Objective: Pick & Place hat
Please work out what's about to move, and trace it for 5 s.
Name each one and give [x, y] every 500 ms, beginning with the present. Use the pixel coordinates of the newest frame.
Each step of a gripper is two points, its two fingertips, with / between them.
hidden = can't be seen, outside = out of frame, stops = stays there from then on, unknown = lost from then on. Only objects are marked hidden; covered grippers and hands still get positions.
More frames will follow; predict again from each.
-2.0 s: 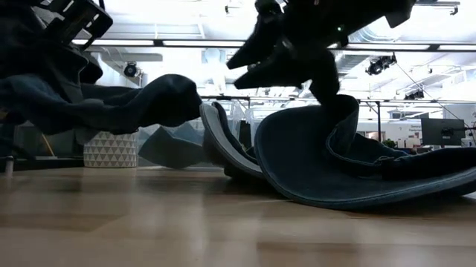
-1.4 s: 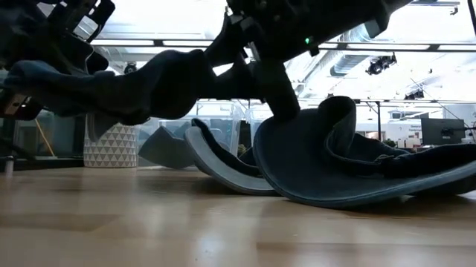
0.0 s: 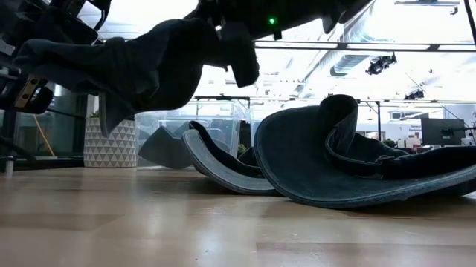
dark denim cap: [119, 70] [120, 68] [132, 71] [156, 88] [203, 65] [223, 27] [239, 36] [261, 60] [278, 60] [281, 53] [289, 65]
robot's left gripper: [99, 81]/[99, 81] [100, 74]/[100, 74] [108, 77]/[108, 77] [120, 93]/[129, 64] [146, 52]/[153, 19] [142, 42]/[150, 16] [139, 49]/[150, 28] [156, 48]/[168, 34] [161, 48]/[172, 37] [165, 50]/[175, 39] [166, 50]/[176, 38]
robot's right gripper: [168, 52]/[168, 35] [171, 54]/[171, 48] [178, 57]/[178, 57] [192, 69]/[192, 68] [216, 42]/[216, 41] [239, 6]/[239, 6] [257, 36]/[257, 36] [281, 69]/[281, 69] [297, 64]/[297, 64] [304, 54]/[305, 55] [309, 64]/[309, 65]

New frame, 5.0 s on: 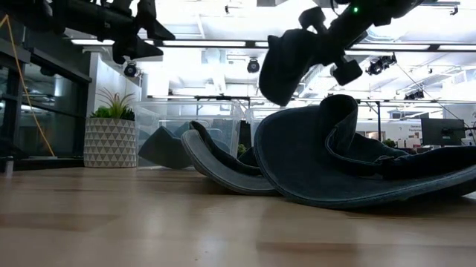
dark denim cap: [289, 65] [289, 85] [295, 106] [290, 118] [289, 123] [290, 133] hidden hidden hidden hidden hidden
robot's left gripper: [166, 50]/[176, 38] [166, 50]/[176, 39] [166, 50]/[176, 38] [166, 50]/[176, 38] [167, 50]/[177, 37] [167, 49]/[177, 37] [168, 49]/[177, 36] [170, 52]/[178, 38] [172, 52]/[180, 37] [179, 57]/[183, 40] [197, 62]/[196, 37]
robot's right gripper: [309, 64]/[309, 65] [309, 85]/[309, 86] [314, 102]/[314, 102] [310, 104]/[315, 108] [302, 95]/[311, 103] [311, 92]/[319, 97] [294, 70]/[300, 76] [287, 41]/[291, 46] [298, 41]/[298, 46] [326, 44]/[326, 50] [338, 67]/[340, 75]

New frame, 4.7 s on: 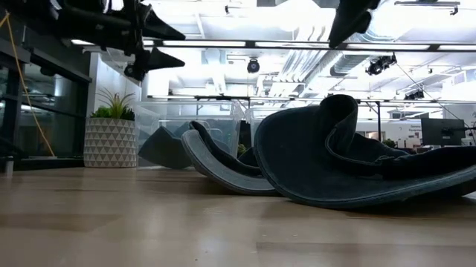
blue denim cap: [368, 157] [368, 157] [368, 157] [368, 157] [368, 157] [368, 157] [368, 158] [373, 159] [374, 157] [377, 152] [387, 141]
robot's left gripper: [184, 60]/[186, 40] [218, 56]/[218, 28] [268, 81]/[279, 51] [301, 110]/[321, 85] [301, 120]/[323, 102] [314, 111]/[339, 89] [317, 125]/[343, 105] [320, 147]/[348, 127] [329, 140]/[331, 139] [332, 129]/[332, 129] [322, 104]/[322, 104]
robot's right gripper: [331, 41]/[331, 48] [348, 68]/[349, 79] [413, 95]/[411, 108] [452, 123]/[447, 133] [454, 125]/[446, 133] [449, 126]/[441, 133] [448, 127]/[440, 134] [447, 127]/[440, 134] [448, 128]/[440, 134] [447, 127]/[440, 133] [446, 124]/[440, 132]

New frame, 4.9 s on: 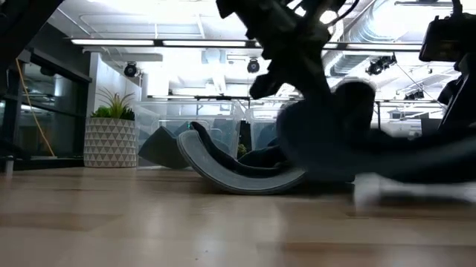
blue denim cap: [387, 139] [390, 147] [394, 154] [396, 156] [396, 156] [396, 157] [389, 158] [378, 158] [374, 158] [374, 156] [380, 129]
robot's left gripper: [330, 99]/[330, 99] [323, 101]/[323, 101] [321, 100]/[321, 100] [320, 101]/[323, 97] [314, 108]/[328, 89] [314, 109]/[328, 90] [314, 108]/[328, 89] [315, 106]/[329, 85] [307, 111]/[321, 91] [290, 119]/[303, 102] [294, 100]/[306, 83]
robot's right gripper: [446, 125]/[440, 133] [467, 93]/[453, 106] outside outside outside/[473, 148] outside/[467, 169] [465, 205]/[416, 183] [451, 205]/[425, 195] [449, 197]/[444, 196] [447, 162]/[444, 161] [442, 113]/[439, 112]

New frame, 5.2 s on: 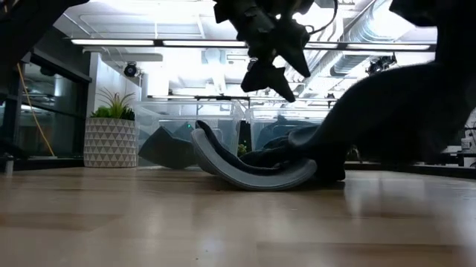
blue denim cap: [383, 117] [371, 91] [361, 73] [354, 68] [355, 67] [336, 67] [319, 67] [308, 69] [297, 70] [295, 69] [294, 66]
robot's left gripper: [296, 94]/[307, 77] [287, 99]/[296, 84] [302, 73]/[306, 54] [306, 76]/[310, 58] [296, 83]/[301, 67] [304, 77]/[308, 58] [302, 83]/[308, 55] [301, 84]/[308, 56] [297, 90]/[304, 64] [291, 94]/[298, 74] [294, 85]/[294, 84]
robot's right gripper: [434, 87]/[432, 87] [416, 51]/[414, 51] [395, 53]/[394, 53] [382, 52]/[381, 51] [383, 52]/[382, 51] [362, 55]/[361, 54] [342, 57]/[341, 57] [328, 59]/[327, 58] [314, 58]/[313, 57] [312, 55]/[311, 54] [311, 54]/[311, 53]

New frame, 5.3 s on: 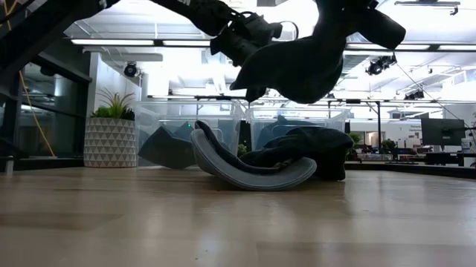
blue denim cap: [293, 65] [293, 60] [295, 67] [299, 70] [306, 43] [297, 56] [291, 67] [287, 79] [288, 84] [291, 82] [294, 80]
robot's left gripper: [293, 85]/[293, 85] [294, 81]/[294, 81] [292, 87]/[292, 87] [292, 92]/[292, 92] [297, 61]/[297, 61] [289, 56]/[289, 56] [282, 76]/[282, 76] [272, 85]/[272, 85] [268, 97]/[268, 97] [271, 94]/[274, 90] [269, 93]/[272, 89]
robot's right gripper: [312, 54]/[311, 53] [315, 59]/[310, 51] [331, 42]/[326, 34] [354, 15]/[354, 16] outside/[366, 2] [360, 11]/[368, 15] [395, 8]/[399, 13] [418, 0]/[417, 7] stops

